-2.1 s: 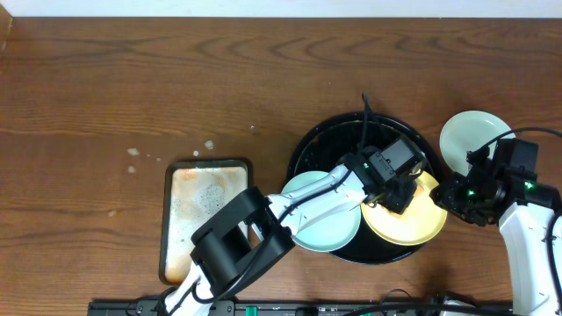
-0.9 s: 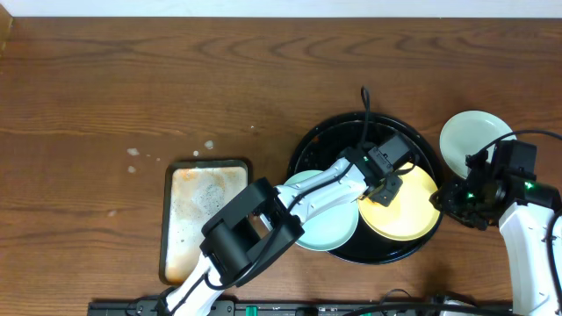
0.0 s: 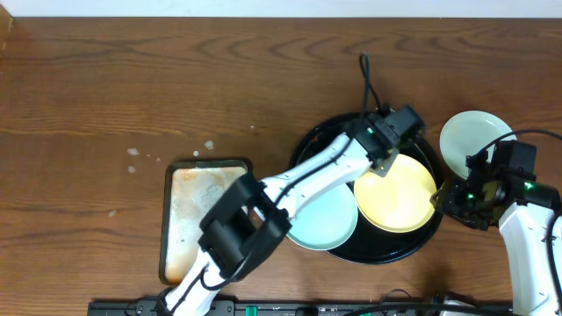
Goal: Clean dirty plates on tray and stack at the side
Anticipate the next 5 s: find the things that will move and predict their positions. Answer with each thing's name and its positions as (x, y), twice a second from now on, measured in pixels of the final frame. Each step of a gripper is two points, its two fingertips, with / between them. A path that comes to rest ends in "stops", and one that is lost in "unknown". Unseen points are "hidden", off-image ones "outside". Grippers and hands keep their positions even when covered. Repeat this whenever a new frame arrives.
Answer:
yellow plate: (395, 193) (395, 193) (395, 193) (395, 193) (395, 193) (398, 184) (400, 169) (400, 151) (397, 146) (393, 146) (387, 148)
yellow and green sponge: hidden (289, 125) (222, 156) (206, 189) (204, 209) (207, 211) stops
robot's left gripper: (371, 147)/(373, 148) (283, 100)/(285, 101) (223, 134)/(226, 134) (203, 173)/(206, 173) (200, 195)/(202, 195) (209, 197)/(212, 196) (198, 203)/(200, 202) stops
robot's right gripper: (432, 199)/(448, 208) (441, 194)/(460, 204) (436, 195)/(450, 202) (429, 198)/(439, 203) (433, 199)/(434, 199) (444, 186)/(444, 186) (439, 170)/(439, 170) (434, 134)/(434, 134) (418, 127)/(418, 127) (411, 127)/(411, 127) (411, 127)/(411, 127)

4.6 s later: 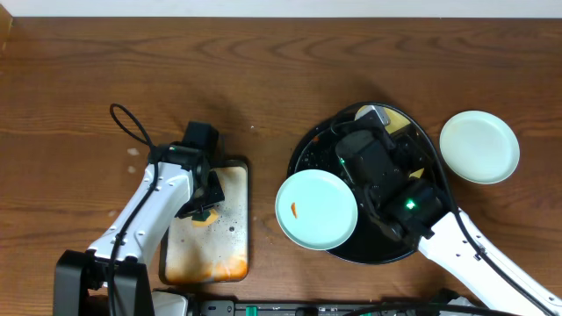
yellow plate: (392, 146) (386, 148) (385, 150) (424, 145) (453, 146) (481, 147) stops
light blue plate: (317, 210) (317, 210) (317, 210) (317, 210) (317, 210) (317, 210) (317, 210) (317, 213) (326, 206) (346, 185) (353, 178)
robot's right gripper: (411, 127)/(411, 127) (410, 127)/(410, 127) (423, 135)/(423, 135) (504, 147)/(504, 147) (516, 146)/(526, 158) (427, 134)/(440, 141) (351, 193)/(367, 190) (349, 204)/(356, 203) (354, 202)/(354, 202) (391, 171)/(391, 171) (394, 171)/(394, 171)

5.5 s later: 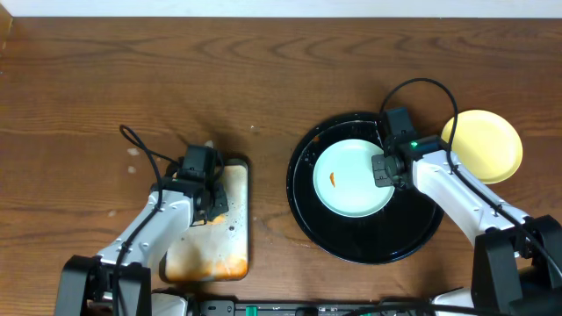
yellow and green sponge: (210, 213) (224, 198) (229, 198) (224, 218) (250, 212) (288, 195) (326, 179) (336, 179) (332, 174) (321, 168) (307, 164)
rectangular pan of soapy water: (205, 219) (210, 228) (212, 233) stops
robot's left gripper: (207, 208)/(209, 207) (224, 201)/(227, 201) (218, 195)/(220, 194) (215, 218)/(217, 218) (213, 215)/(215, 215) (262, 147)/(265, 147) (330, 170)/(332, 171) (340, 175)/(342, 176) (323, 166)/(325, 167) (330, 166)/(332, 167) (308, 150)/(310, 151)
robot's right gripper: (394, 171)/(394, 171) (395, 171)/(395, 171) (389, 179)/(397, 179) (386, 183)/(396, 184) (386, 182)/(391, 183) stops

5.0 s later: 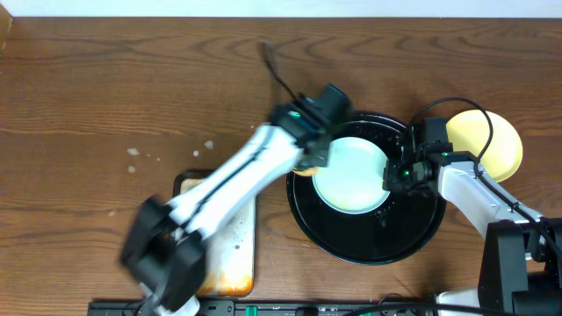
light blue plate: (352, 176) (363, 176) (371, 175) (370, 175) (374, 176) (375, 176) (376, 176) (378, 176) (378, 176) (370, 171) (386, 146)
yellow and green sponge: (306, 163) (237, 187) (218, 221) (219, 220) (214, 225) (214, 222) stops
robot's left gripper: (303, 147)/(306, 148) (230, 180)/(232, 180) (212, 211)/(214, 211) (212, 205)/(214, 204) (201, 211)/(212, 209) (192, 214)/(226, 208) stops
robot's right gripper: (390, 181)/(390, 181) (402, 167)/(402, 167) (407, 150)/(407, 150) (401, 142)/(401, 142) (398, 150)/(403, 149) (403, 177)/(419, 181) (398, 187)/(408, 190) (416, 162)/(426, 164) (405, 167)/(412, 167) (406, 165)/(406, 165) (431, 137)/(431, 137)

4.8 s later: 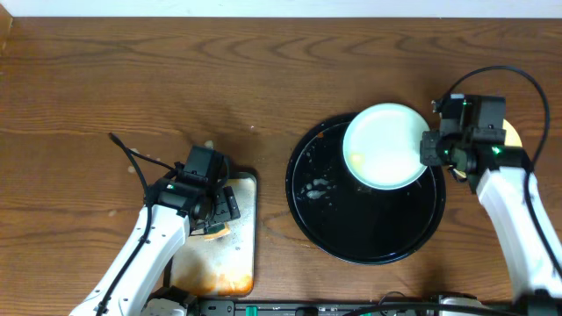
light blue plate: (386, 146) (385, 146) (389, 141) (393, 139) (391, 140) (387, 142) (380, 145) (381, 149) (416, 148) (469, 143) (487, 143)
robot's right gripper: (429, 140)/(429, 140) (424, 134)/(424, 134) (417, 132)/(417, 132) (421, 132)/(421, 132) (417, 132)/(417, 132) (412, 133)/(412, 133) (405, 134)/(405, 134) (413, 138)/(413, 138) (456, 139)/(456, 139) (542, 161)/(542, 161) (517, 142)/(532, 160)

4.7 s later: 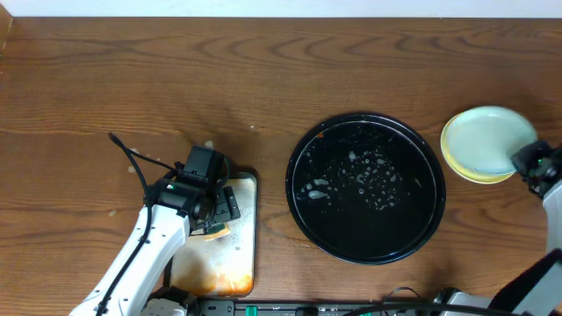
robot's right gripper: (529, 161)/(535, 168) (501, 127)/(516, 141) (419, 129)/(454, 137) (416, 132)/(446, 148) (416, 141)/(447, 158) (404, 163)/(453, 142) (397, 186)/(446, 169) (393, 189)/(440, 173) stops

